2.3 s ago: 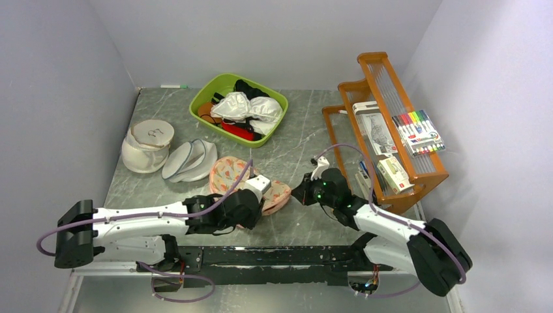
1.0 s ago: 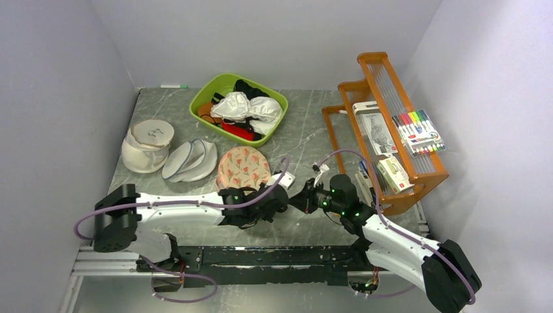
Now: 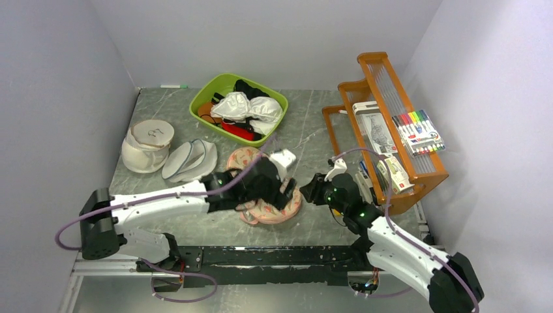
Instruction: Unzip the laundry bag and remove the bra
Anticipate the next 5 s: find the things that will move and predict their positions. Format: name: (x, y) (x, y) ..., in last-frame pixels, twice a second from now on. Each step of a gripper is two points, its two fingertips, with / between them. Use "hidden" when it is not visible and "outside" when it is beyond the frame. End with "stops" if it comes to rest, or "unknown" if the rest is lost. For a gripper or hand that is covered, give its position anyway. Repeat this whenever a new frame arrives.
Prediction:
pink floral laundry bag: (263, 186) (263, 186) (263, 186) (263, 186) (263, 186) (263, 186) (269, 182) (281, 180) (286, 180) stops
robot's left gripper: (274, 181)/(292, 196) (211, 90)/(240, 95) (169, 102)/(200, 100) (164, 101)/(195, 98) (167, 101)/(198, 99) (170, 102)/(200, 100) (174, 103)/(204, 101) (177, 103)/(207, 102) (179, 104)/(209, 103) stops
robot's right gripper: (301, 188)/(308, 188) (285, 183)/(302, 179) (237, 203)/(255, 188) (249, 206)/(255, 198) (250, 201)/(250, 201) (259, 199)/(260, 198) (287, 169)/(288, 169) (331, 169)/(334, 169) (300, 167)/(317, 164) (276, 202)/(284, 197) (283, 205)/(289, 201)

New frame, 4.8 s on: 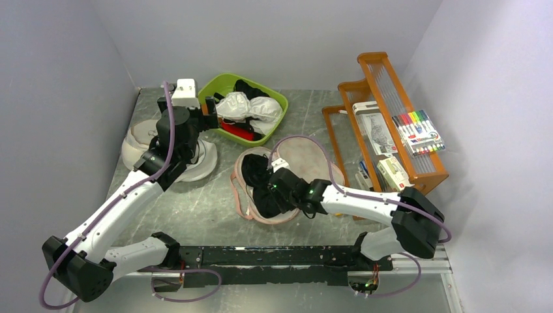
black bra: (266, 186) (266, 186) (284, 183) (289, 159) (250, 118) (244, 112) (237, 112) (237, 120) (237, 124) stops
robot's right gripper: (281, 203)/(290, 197) (284, 195)/(285, 194) (291, 151)/(292, 151) (276, 110)/(277, 110) (266, 54)/(267, 54) (235, 66)/(235, 66) (231, 78)/(232, 78) (240, 125)/(241, 124) (242, 126)/(243, 126) (246, 127)/(248, 126) (248, 123)/(265, 115)

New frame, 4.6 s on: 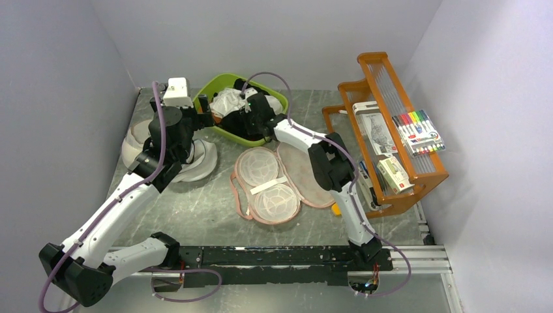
pink floral laundry bag: (287, 180) (287, 180) (287, 180) (287, 180) (287, 180) (287, 180) (287, 180) (286, 179) (287, 176) (301, 168) (298, 169)
robot's left gripper: (177, 104)/(206, 103) (182, 106)/(211, 105) (184, 106)/(213, 106) (186, 106)/(214, 106) (188, 107)/(216, 106) (188, 107)/(216, 106) (189, 107)/(217, 107) stops
robot's right gripper: (247, 128)/(251, 126) (250, 115)/(271, 106) (282, 165)/(304, 156) (309, 160)/(333, 156) (324, 158)/(339, 158) (323, 152)/(328, 152) (321, 156)/(326, 156) (319, 154)/(321, 154) (318, 147)/(319, 147) (329, 131)/(330, 131) (299, 139)/(300, 139)

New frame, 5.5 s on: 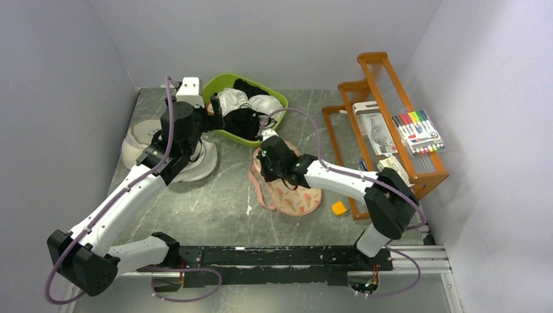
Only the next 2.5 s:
robot's left gripper: (193, 108)/(220, 108) (193, 108)/(220, 108) (193, 108)/(221, 109) (200, 110)/(226, 112) (198, 107)/(225, 110) (159, 90)/(188, 98)
robot's right gripper: (262, 173)/(262, 173) (253, 189)/(256, 188) (270, 156)/(289, 152) (297, 156)/(320, 152) (333, 136)/(362, 128) (380, 146)/(411, 137)

